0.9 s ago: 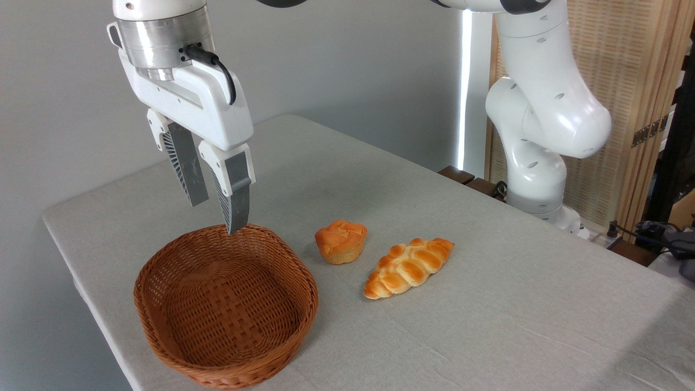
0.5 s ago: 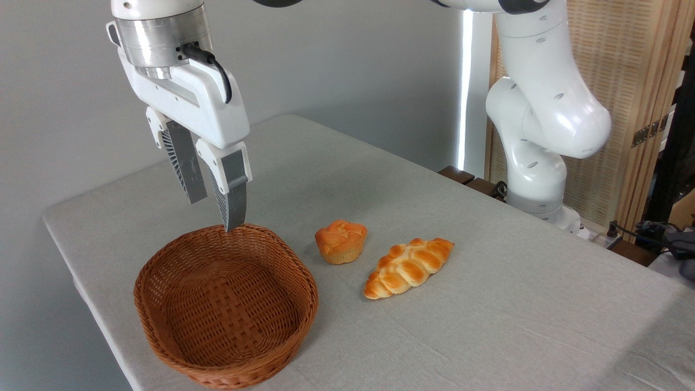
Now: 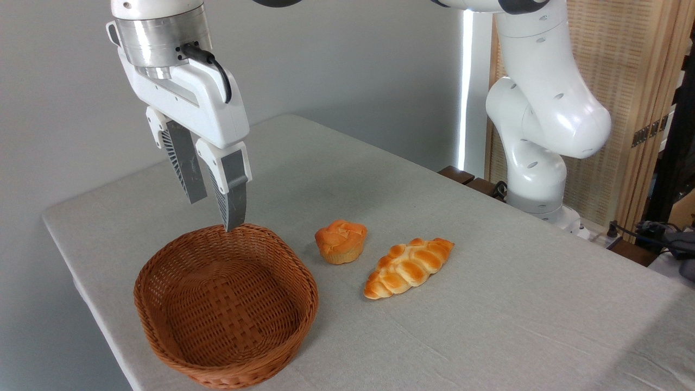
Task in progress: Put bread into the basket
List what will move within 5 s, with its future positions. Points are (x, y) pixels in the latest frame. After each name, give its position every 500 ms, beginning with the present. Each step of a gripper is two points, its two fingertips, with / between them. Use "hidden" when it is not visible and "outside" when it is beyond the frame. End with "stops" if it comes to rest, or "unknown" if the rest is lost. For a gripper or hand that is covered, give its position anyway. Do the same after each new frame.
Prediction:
robot gripper: (235, 228)/(199, 201) (237, 229)/(201, 202) (239, 230)/(203, 202) (241, 230)/(205, 203) (242, 230)/(206, 203) (244, 232)/(208, 204) (246, 233)/(209, 206) (275, 226)/(237, 199) (315, 217)/(280, 191) (337, 220)/(307, 195) (349, 235)/(324, 210)

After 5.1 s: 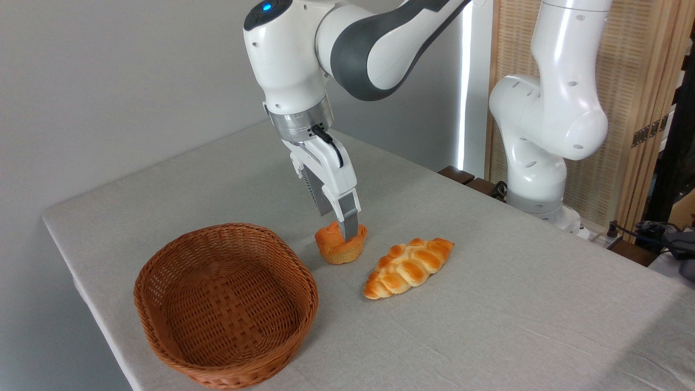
muffin-shaped bread: (341, 241) (341, 241) (341, 241) (341, 241) (341, 241) (341, 242) (341, 242) (328, 232) (284, 213) (247, 213) (223, 253)
robot gripper: (352, 238)/(327, 213) (353, 240)/(329, 215) (354, 242)/(330, 217) (355, 247)/(332, 223) (354, 250)/(331, 226) (352, 252)/(331, 229) (348, 246)/(334, 233) (334, 235)/(321, 222) (291, 217)/(277, 202) (255, 217)/(240, 201) (239, 250)/(221, 230)

